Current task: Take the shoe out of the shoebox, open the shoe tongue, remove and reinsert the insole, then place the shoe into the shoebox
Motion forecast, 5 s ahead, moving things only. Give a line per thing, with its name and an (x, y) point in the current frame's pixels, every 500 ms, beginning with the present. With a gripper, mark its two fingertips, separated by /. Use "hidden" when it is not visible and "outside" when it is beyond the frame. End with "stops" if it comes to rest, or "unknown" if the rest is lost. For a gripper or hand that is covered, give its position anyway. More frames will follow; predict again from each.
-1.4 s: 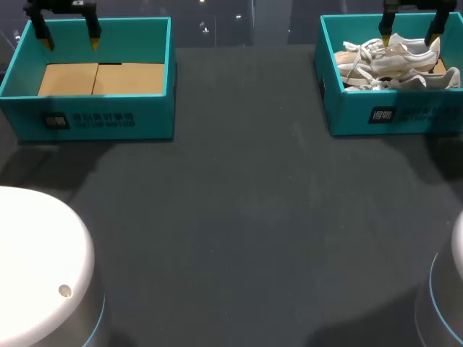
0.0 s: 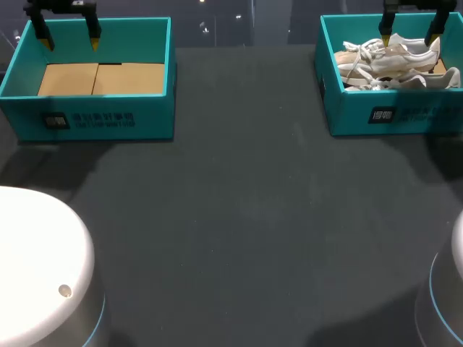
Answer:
robot's right gripper: (385, 47)/(423, 46) (385, 47)/(423, 46) (404, 44)/(442, 42) (428, 47)/outside (438, 53)/outside (442, 66)/outside (446, 76)/outside (443, 80)/outside (444, 81)/outside (444, 87)/outside (442, 93)/outside

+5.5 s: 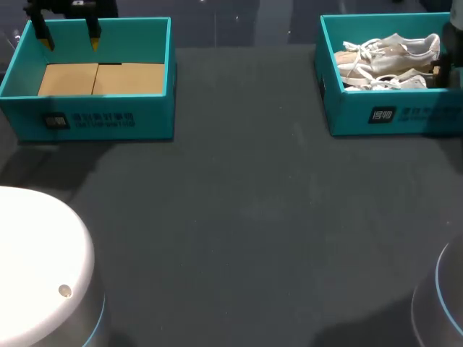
white sneaker: (402, 93) (404, 92) (406, 75) (408, 58) (407, 45) (405, 33) (399, 27) (373, 45) (353, 75) (325, 125) (311, 149)
robot's right gripper: (443, 95)/outside (451, 93)/(458, 92) (458, 78)/outside outside outside outside outside (447, 36)/(454, 35) (442, 48)/(449, 47) (394, 111)/(400, 110) (389, 120)/(395, 119)

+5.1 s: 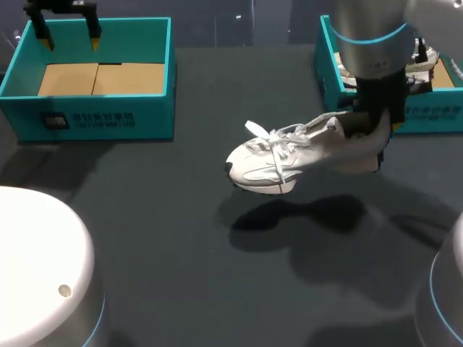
white sneaker: (310, 152) (287, 184) (276, 201) (269, 211) (263, 215) stops
robot's right gripper: (383, 132)/(388, 131) (357, 167)/(362, 167) (346, 189)/(351, 189) (338, 199)/(342, 198) (329, 204)/(334, 204) (318, 205)/(334, 204) (302, 187)/(343, 179) (316, 180)/(355, 163) (346, 168)/(374, 148) (367, 175)/(369, 154) (382, 187)/(371, 159)

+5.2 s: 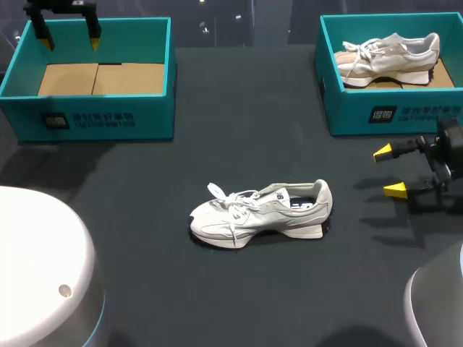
robot's right gripper: (383, 192)/(374, 162) (386, 212)/(381, 178) (382, 217)/(377, 183) (371, 220)/(366, 185) (351, 232)/(349, 198) (332, 230)/(332, 197) (321, 228)/(321, 196) (310, 229)/(309, 197) (302, 232)/(301, 200) (300, 230)/(298, 201) (298, 231)/(295, 202)

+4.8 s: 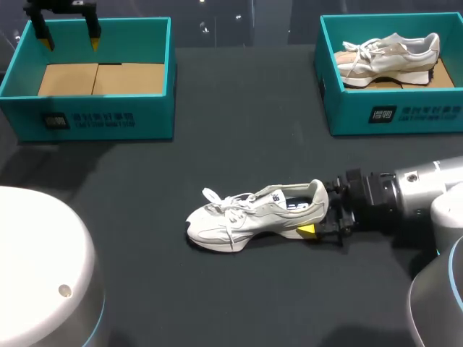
robot's left gripper: (55, 49)/(94, 49) (55, 49)/(94, 49) (66, 52)/(106, 51) (89, 72)/(132, 69) (92, 73)/(135, 69) (127, 110)/(171, 103) (138, 118)/(182, 111) (172, 153)/(215, 143) (183, 159)/(226, 150) (208, 172)/(251, 166) (225, 176)/(269, 171)

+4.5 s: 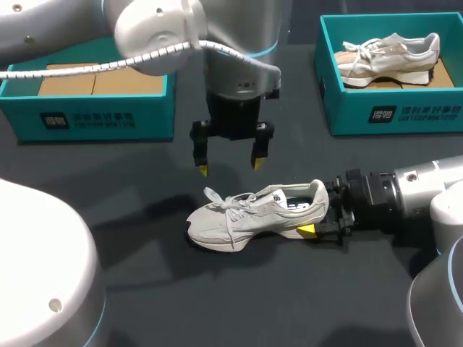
robot's left gripper: (208, 172)/(251, 166) (225, 176)/(269, 171) (243, 182)/(285, 180) (254, 189)/(294, 191) (259, 193)/(295, 199) (257, 198)/(284, 206) (261, 200)/(273, 204) (263, 195)/(265, 196) (240, 189)/(242, 190) (215, 202)/(216, 201) (191, 215)/(210, 211)

